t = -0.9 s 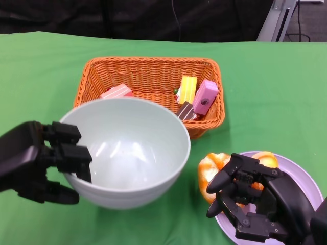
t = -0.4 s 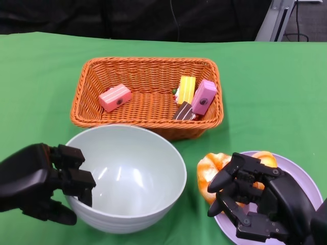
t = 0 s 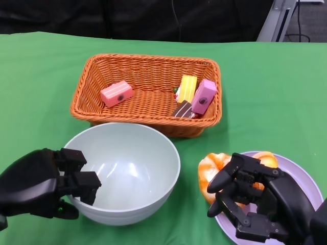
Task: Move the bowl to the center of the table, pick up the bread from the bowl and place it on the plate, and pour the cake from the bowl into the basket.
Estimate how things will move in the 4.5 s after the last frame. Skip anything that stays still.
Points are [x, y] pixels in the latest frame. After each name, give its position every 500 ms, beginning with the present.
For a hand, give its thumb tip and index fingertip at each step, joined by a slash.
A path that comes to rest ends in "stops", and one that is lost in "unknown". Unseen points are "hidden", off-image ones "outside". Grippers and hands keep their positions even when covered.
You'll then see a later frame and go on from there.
pale blue bowl: [121, 173] [127, 174] [127, 176] stops
left black robot hand: [77, 214]/[91, 205] [86, 219]/[98, 213] [86, 227]/[108, 217] [79, 239]/[116, 207] [87, 236]/[123, 196] [104, 222]/[129, 191] [122, 208]/[135, 186] [130, 204]/[139, 185] [132, 209]/[143, 189] [135, 212]/[146, 191]
right black robot hand: [209, 215]/[209, 191] [207, 215]/[207, 191] [207, 216]/[205, 192] [211, 219]/[206, 193] [214, 219]/[207, 191] [215, 215]/[208, 187] [215, 211]/[209, 184] [212, 205]/[207, 175] [209, 203]/[204, 171] [209, 207]/[203, 175]

